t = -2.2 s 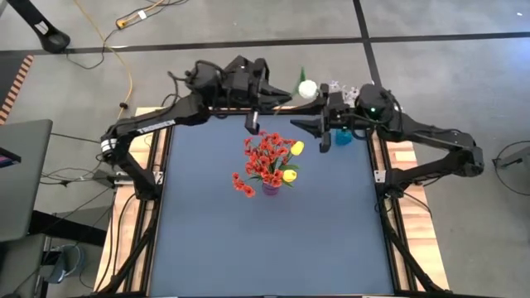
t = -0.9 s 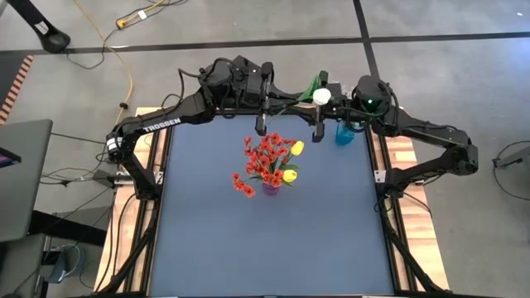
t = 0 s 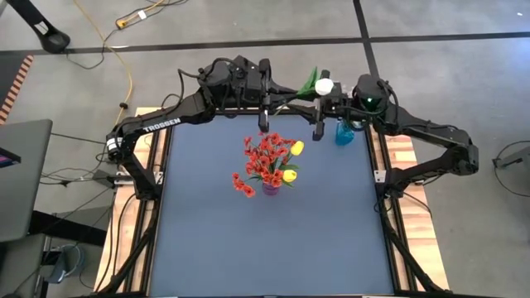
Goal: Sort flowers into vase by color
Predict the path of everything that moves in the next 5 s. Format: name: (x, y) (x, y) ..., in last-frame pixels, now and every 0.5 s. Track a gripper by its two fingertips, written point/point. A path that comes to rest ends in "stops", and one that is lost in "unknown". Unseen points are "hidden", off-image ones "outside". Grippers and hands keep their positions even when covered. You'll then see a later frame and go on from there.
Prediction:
white tulip with green leaves: (311, 89) (312, 85) (323, 84) (340, 100) (342, 132) (337, 121) (336, 114) (338, 112) (339, 115) (340, 124) (342, 133)
robot's left gripper: (297, 94)/(297, 94) (297, 93)/(297, 93) (297, 95)/(297, 96) (267, 70)/(270, 78) (244, 85)/(247, 92) (245, 98)/(248, 104) stops
robot's right gripper: (286, 108)/(288, 97) (282, 108)/(283, 100) (288, 99)/(288, 98) (321, 109)/(321, 108) (337, 139)/(337, 138) (343, 121)/(344, 121) (344, 117)/(345, 116) (346, 116)/(347, 116) (347, 119)/(348, 118) (346, 120)/(348, 119) (342, 129)/(350, 123)

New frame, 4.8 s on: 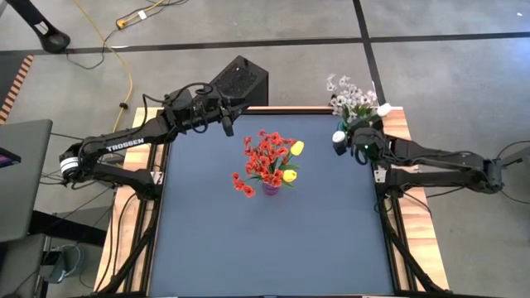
robot's left gripper: (246, 99)/(249, 104) (246, 99)/(249, 104) (247, 102)/(249, 107) (228, 106)/(230, 112) (212, 123)/(215, 129) (203, 143)/(204, 146) (205, 152)/(205, 152) stops
robot's right gripper: (341, 125)/(348, 121) (341, 134)/(351, 127) (337, 148)/(342, 141) (343, 157)/(345, 150) (352, 157)/(352, 157) (347, 165)/(347, 165) (336, 170)/(336, 170) (335, 167)/(335, 167) (333, 167)/(333, 166) (330, 159)/(330, 159) (328, 168)/(328, 167)

